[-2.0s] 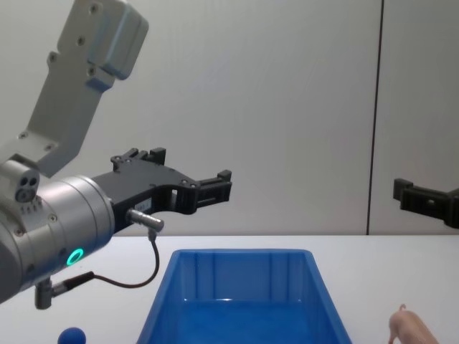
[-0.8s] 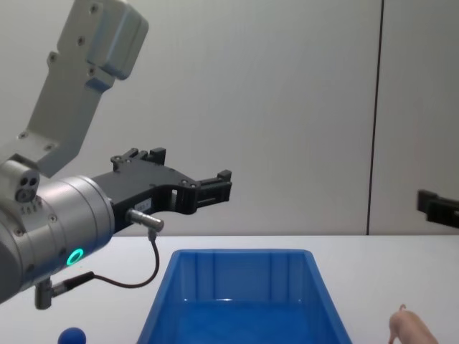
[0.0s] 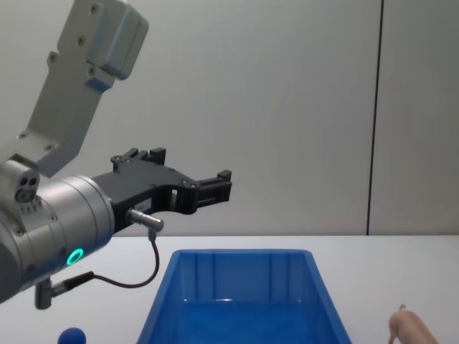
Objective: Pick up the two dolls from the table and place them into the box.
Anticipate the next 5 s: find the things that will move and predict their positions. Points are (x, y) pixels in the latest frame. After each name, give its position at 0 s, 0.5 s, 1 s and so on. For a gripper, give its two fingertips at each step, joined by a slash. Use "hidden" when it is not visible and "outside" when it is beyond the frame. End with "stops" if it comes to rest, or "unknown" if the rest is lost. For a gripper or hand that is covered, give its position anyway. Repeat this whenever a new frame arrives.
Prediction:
brown lion figurine: hidden hidden hidden hidden hidden hidden (316, 223) (285, 266) (254, 308) (229, 343) (229, 343)
right gripper: outside outside outside outside outside outside (306, 212)/(326, 205) (328, 226)/(364, 216) (350, 241)/(401, 227) (374, 262)/(437, 246) (400, 311)/(458, 294)

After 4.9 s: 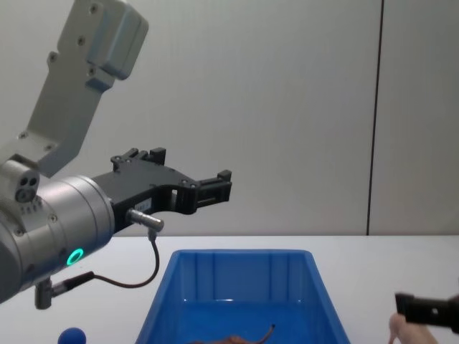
pink pig figurine: (412, 333) (412, 333) (412, 333) (407, 307) (367, 229) (275, 301) (220, 312) (209, 315) stops
left gripper: (160, 155)/(226, 179) (160, 155)/(226, 179) (160, 155)/(226, 179) (160, 155)/(226, 179) (160, 155)/(226, 179) (160, 155)/(226, 179) (160, 155)/(226, 179) (160, 155)/(226, 179) (133, 166)/(200, 191) (79, 222)/(149, 247) (33, 284)/(105, 309)
right gripper: (400, 302)/(458, 285) (399, 343)/(458, 331) (405, 343)/(444, 342) (403, 322)/(433, 313) (361, 238)/(394, 230) (286, 219)/(321, 211) (278, 228)/(330, 215) (328, 233)/(384, 220) (361, 236)/(418, 222) (371, 236)/(427, 223) (376, 236)/(432, 223)

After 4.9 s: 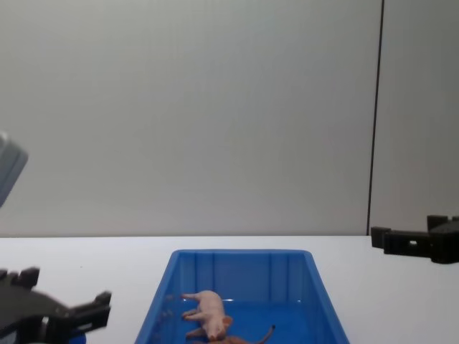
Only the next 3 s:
brown lion figurine: (229, 343) (229, 343) (229, 343) (229, 343) (229, 343) (229, 343) (209, 343)
blue rounded toy: (72, 342) (72, 342) (72, 342) (94, 303) (115, 264) (188, 265) (283, 340)
left gripper: (32, 274)/(105, 300) (34, 322)/(104, 343) (60, 334)/(87, 343) (82, 292)/(108, 300) (104, 250)/(129, 257) (175, 186)/(207, 196) (205, 152)/(265, 169)

